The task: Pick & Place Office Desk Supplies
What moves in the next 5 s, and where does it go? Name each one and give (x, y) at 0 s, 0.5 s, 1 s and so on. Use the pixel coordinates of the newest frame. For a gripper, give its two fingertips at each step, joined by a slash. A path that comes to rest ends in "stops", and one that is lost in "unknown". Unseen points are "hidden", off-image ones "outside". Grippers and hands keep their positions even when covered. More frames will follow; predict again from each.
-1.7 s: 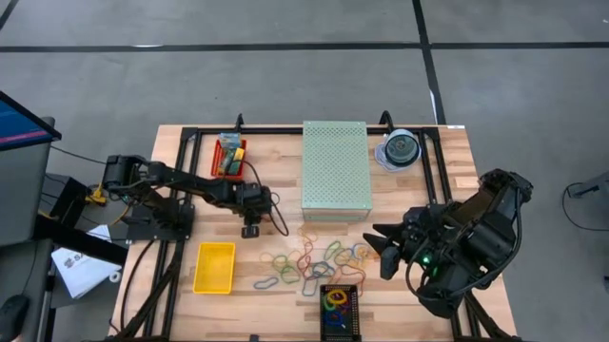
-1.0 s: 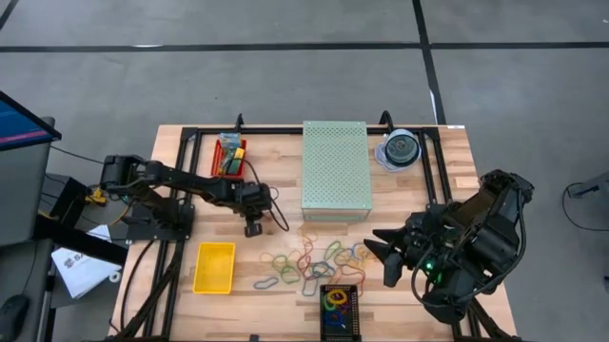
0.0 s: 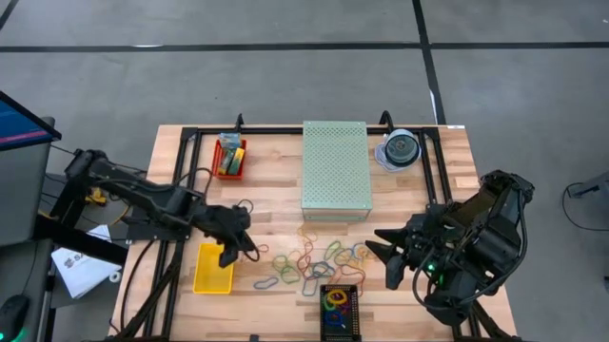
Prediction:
red rubber band: (258, 249) (238, 256) (225, 261) (221, 263) stops
robot's left gripper: (254, 249)/(254, 249) (232, 266)/(232, 266) (219, 259)/(219, 259) (214, 257)/(214, 257) (214, 253)/(219, 261) (217, 253)/(223, 263) (239, 260)/(240, 270) (268, 261)/(268, 272) (278, 260)/(276, 270) (279, 265)/(278, 271) (280, 268)/(278, 274)

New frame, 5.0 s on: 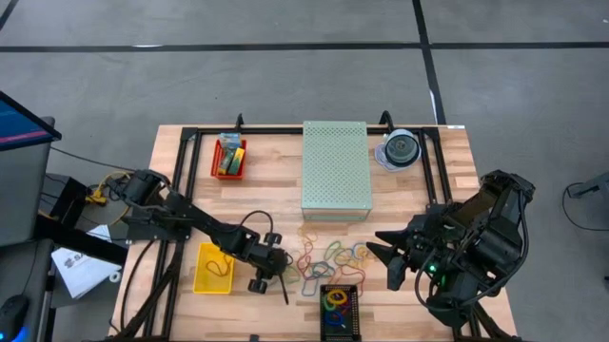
green rubber band: (281, 264) (281, 264) (281, 265) (259, 260) hidden hidden hidden (223, 263) stops
robot's left gripper: (280, 268)/(278, 274) (282, 270)/(281, 273) (277, 265)/(277, 265) (259, 257)/(259, 257) (224, 272)/(224, 272) (217, 256)/(218, 257) (237, 254)/(240, 264) (280, 234)/(280, 243) stops
robot's right gripper: (367, 243)/(375, 234) (367, 244)/(375, 235) (368, 243)/(376, 234) (367, 243)/(375, 234) (368, 241)/(376, 231) (367, 238)/(376, 229) (367, 238)/(376, 229) (366, 235)/(375, 226) (363, 231)/(372, 223) stops

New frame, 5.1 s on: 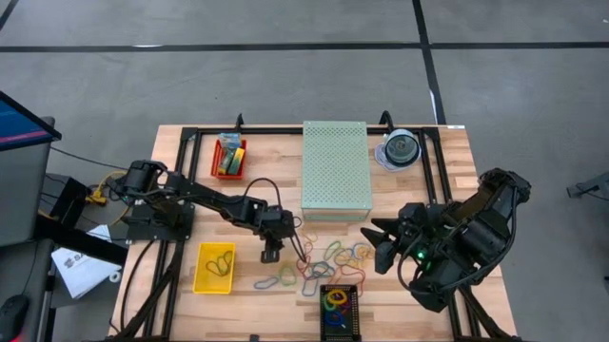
yellow rubber band: (280, 258) (280, 258) (280, 258) (280, 258) (280, 258) (280, 258) (278, 259) (274, 259) (247, 256) (221, 263) (220, 266)
robot's left gripper: (284, 239)/(284, 248) (282, 251)/(281, 259) (278, 254)/(277, 262) (279, 258)/(277, 266) (279, 258)/(278, 266) (277, 265)/(277, 266) (275, 266)/(275, 266) (273, 260)/(273, 260) (252, 249)/(252, 249) (217, 258)/(218, 258) (199, 265)/(199, 265)

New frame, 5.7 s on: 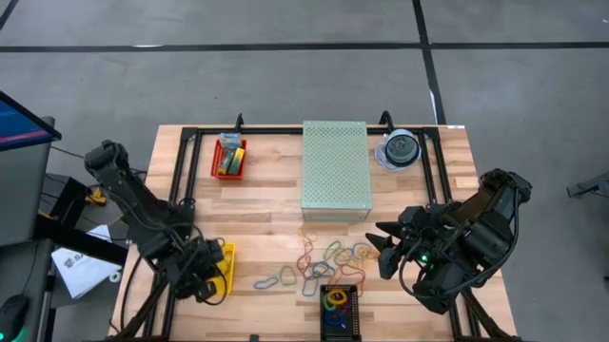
blue rubber band: (265, 283) (265, 283) (265, 283) (265, 283) (265, 283) hidden hidden (278, 256) (248, 250) hidden hidden
robot's left gripper: (219, 276)/(219, 276) (219, 270)/(222, 275) (234, 258)/(237, 270) (263, 259)/(263, 269) (269, 276)/(269, 284) (272, 274)/(273, 281) (273, 276)/(273, 276) (288, 259)/(288, 259) (249, 252)/(249, 252) (224, 259)/(224, 259) (223, 262)/(223, 262)

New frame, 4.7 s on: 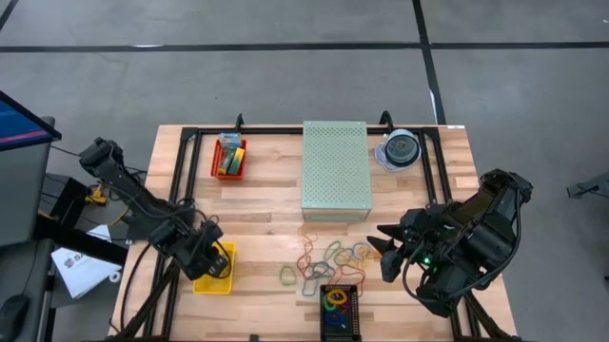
green rubber band: (288, 276) (288, 276) (288, 276) (288, 276) (288, 276) (288, 276) (288, 273) (287, 263) (278, 254) (255, 258) (231, 262)
robot's left gripper: (221, 258)/(221, 258) (221, 261)/(224, 263) (222, 261)/(229, 267) (259, 257)/(258, 264) (292, 262)/(289, 272) (291, 265)/(288, 274) (290, 264)/(288, 270) (295, 264)/(295, 264) (276, 231)/(276, 231) (225, 255)/(225, 255) (206, 259)/(207, 260)
robot's right gripper: (367, 237)/(377, 228) (368, 237)/(377, 228) (367, 236)/(377, 227) (366, 234)/(376, 225) (364, 235)/(374, 227) (363, 235)/(372, 227) (355, 243)/(365, 234) (355, 241)/(365, 233) (353, 234)/(364, 226) (357, 230)/(367, 222) (360, 226)/(370, 218)

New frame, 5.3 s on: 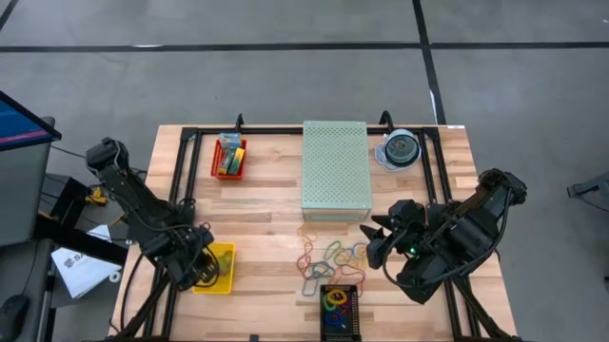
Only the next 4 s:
robot's left gripper: (205, 256)/(211, 263) (261, 241)/(263, 249) (304, 233)/(303, 244) (314, 261)/(313, 271) (318, 261)/(318, 268) (311, 259)/(311, 267) stops

